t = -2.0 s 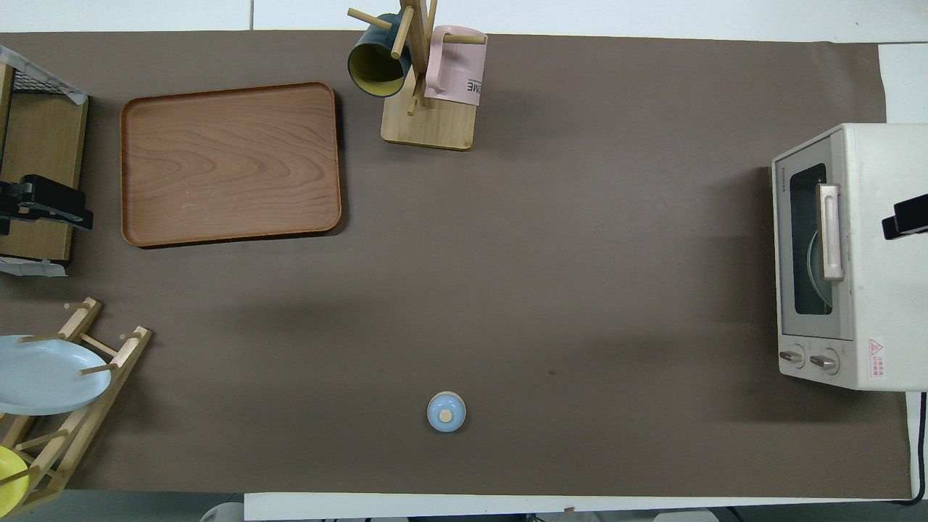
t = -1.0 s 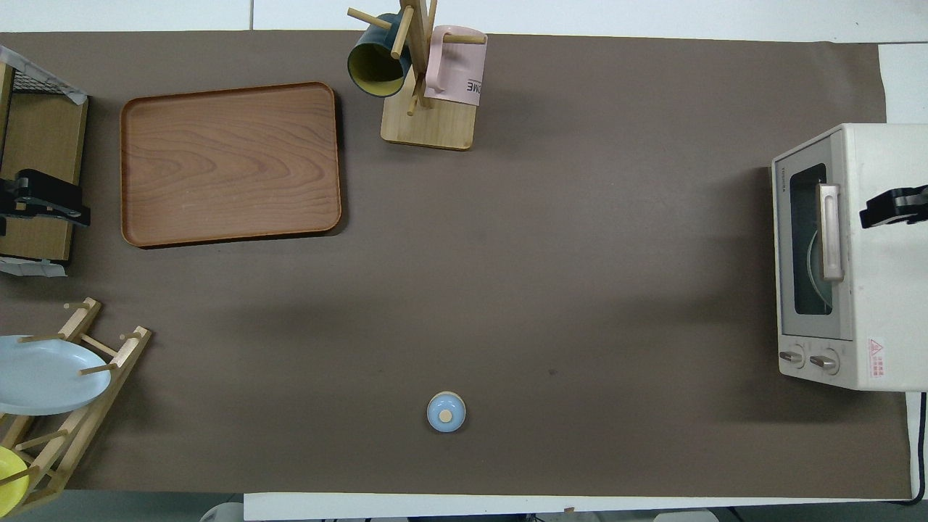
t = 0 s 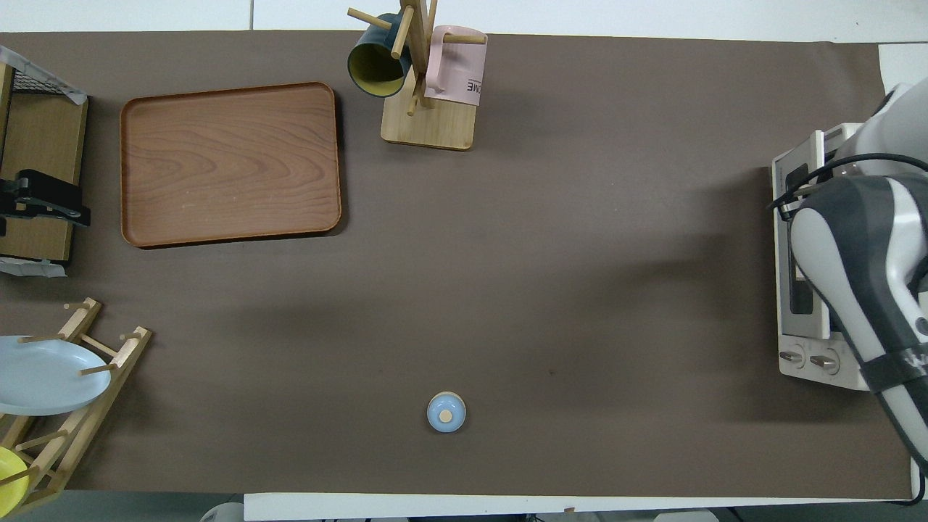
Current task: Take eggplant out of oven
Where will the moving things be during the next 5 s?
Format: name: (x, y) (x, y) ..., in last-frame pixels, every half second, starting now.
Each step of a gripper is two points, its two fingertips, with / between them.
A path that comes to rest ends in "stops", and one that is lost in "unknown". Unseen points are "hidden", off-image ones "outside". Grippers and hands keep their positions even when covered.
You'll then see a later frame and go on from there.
toaster oven door: (800, 238) (742, 245) (731, 248) stops
light green plate: hidden (835, 264) (835, 264) (835, 264) hidden hidden (551, 246) (479, 259) (424, 248) (426, 232) (426, 232)
dark purple eggplant: hidden hidden (806, 273) hidden hidden hidden (563, 249) (485, 264) (423, 264) (423, 255) (423, 255)
robot's left gripper: (78, 214)/outside (78, 214)/outside (78, 214)/outside (78, 214)/outside (78, 214)/outside (78, 214)/outside (78, 214)/outside (78, 214)/outside (134, 235)/(59, 241) (245, 243)/(179, 246) (412, 241)/(360, 259)
robot's right gripper: (801, 217)/(800, 217) (680, 208)/(680, 208) (673, 199)/(660, 200) (746, 243)/(715, 244) (754, 258)/(727, 261) (733, 255)/(732, 256) (571, 242)/(570, 242) (405, 254)/(404, 253) (397, 210)/(388, 207) (517, 149)/(476, 140) (634, 186)/(632, 186)

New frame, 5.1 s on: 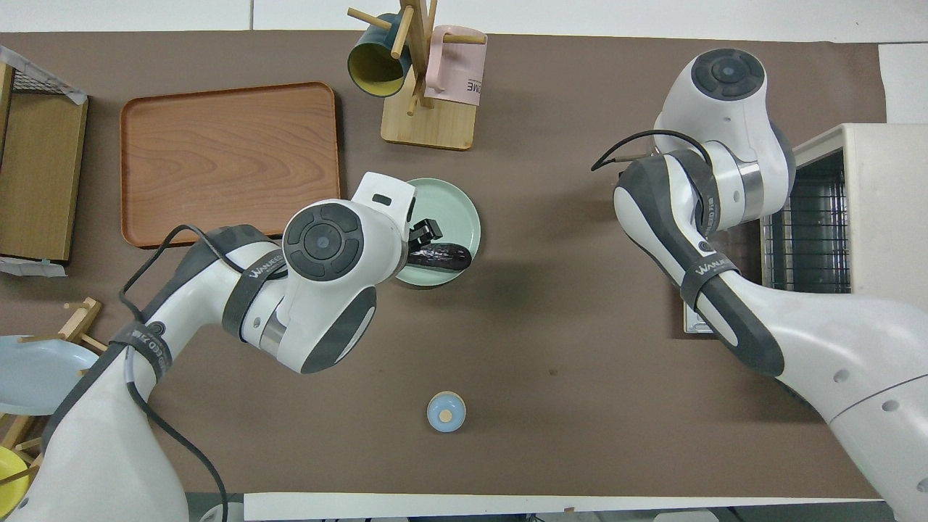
toaster oven door: (731, 248) (731, 248) (746, 244) (805, 238) stops
dark purple eggplant: (423, 255) (423, 255) (423, 255) (422, 251) (395, 223) (359, 205) (323, 188) (282, 171) (202, 151) (202, 145) (202, 142)
robot's left gripper: (420, 235)/(372, 260) (439, 216)/(403, 252) (448, 234)/(414, 271) (441, 243)/(418, 266) (418, 230)/(399, 245) (340, 190)/(316, 203) (340, 190)/(316, 203) (306, 180)/(281, 188) (209, 159)/(184, 169) (216, 155)/(191, 159) (178, 162)/(117, 172)
robot's right gripper: (650, 199)/(650, 199) (675, 223)/(675, 223) (696, 218)/(696, 218) (840, 202)/(831, 205) outside/(880, 190) outside/(894, 196) outside/(893, 209) outside/(898, 214) outside/(890, 218) stops

